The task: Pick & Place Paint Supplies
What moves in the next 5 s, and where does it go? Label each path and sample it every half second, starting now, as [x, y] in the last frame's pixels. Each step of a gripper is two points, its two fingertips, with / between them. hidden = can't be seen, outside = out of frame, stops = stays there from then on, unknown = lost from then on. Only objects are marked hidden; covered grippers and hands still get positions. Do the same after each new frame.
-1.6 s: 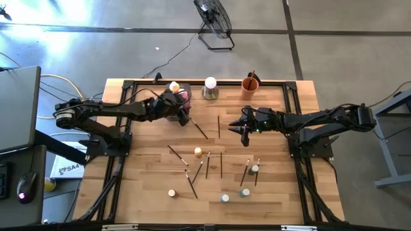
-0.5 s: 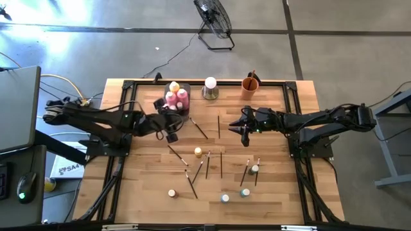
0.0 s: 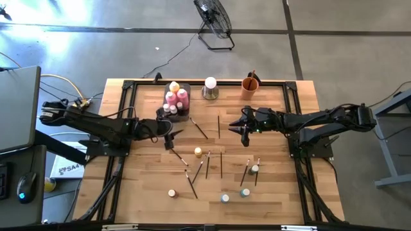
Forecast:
robot's left gripper: [182, 122]/[184, 131] [185, 143]/[183, 152] [185, 143]/[183, 152] [185, 142]/[183, 150] [176, 110]/[179, 118] [173, 108]/[177, 116] [177, 115]/[179, 124] [180, 124]/[181, 132] [171, 113]/[171, 114] [169, 111]/[169, 111] [173, 108]/[173, 108]

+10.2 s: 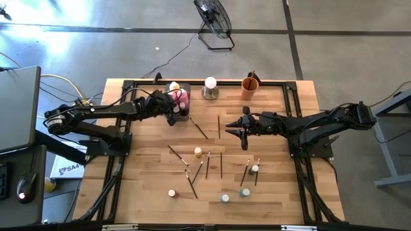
robot's left gripper: [176, 105]/[176, 105] [177, 103]/[177, 103] [174, 104]/[174, 104] [173, 104]/[173, 104] [172, 101]/[172, 101] [175, 103]/[175, 103] [181, 106]/[181, 106] [185, 106]/[185, 106] [185, 104]/[185, 104] [184, 100]/[184, 100] [186, 99]/[186, 99]

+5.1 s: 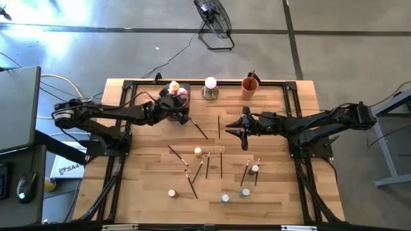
robot's left gripper: [187, 99]/[187, 99] [185, 109]/[185, 109] [183, 120]/[183, 120] [179, 118]/[179, 118] [177, 115]/[177, 115] [175, 113]/[175, 113] [174, 112]/[174, 112] [183, 113]/[183, 113] [182, 137]/[182, 137] [187, 134]/[186, 138] [187, 139]/[183, 147]

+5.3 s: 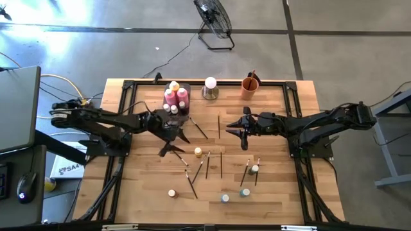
robot's left gripper: [191, 145]/[186, 153] [196, 145]/[193, 153] [199, 145]/[196, 153] [203, 149]/[200, 157] stops

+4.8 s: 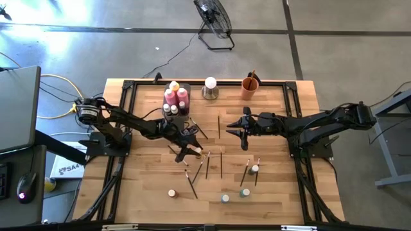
small yellow paint bottle: [198, 151] [198, 151] [198, 151] [196, 146] [193, 137] [189, 127] [185, 112] stops
robot's left gripper: [203, 150]/[201, 156] [203, 150]/[201, 155] [203, 150]/[201, 155] [203, 150]/[201, 155] [199, 145]/[197, 150] [193, 118]/[194, 123] [186, 104]/[188, 109] [184, 104]/[187, 108] [187, 105]/[190, 109] [187, 106]/[190, 110] [185, 103]/[190, 110]

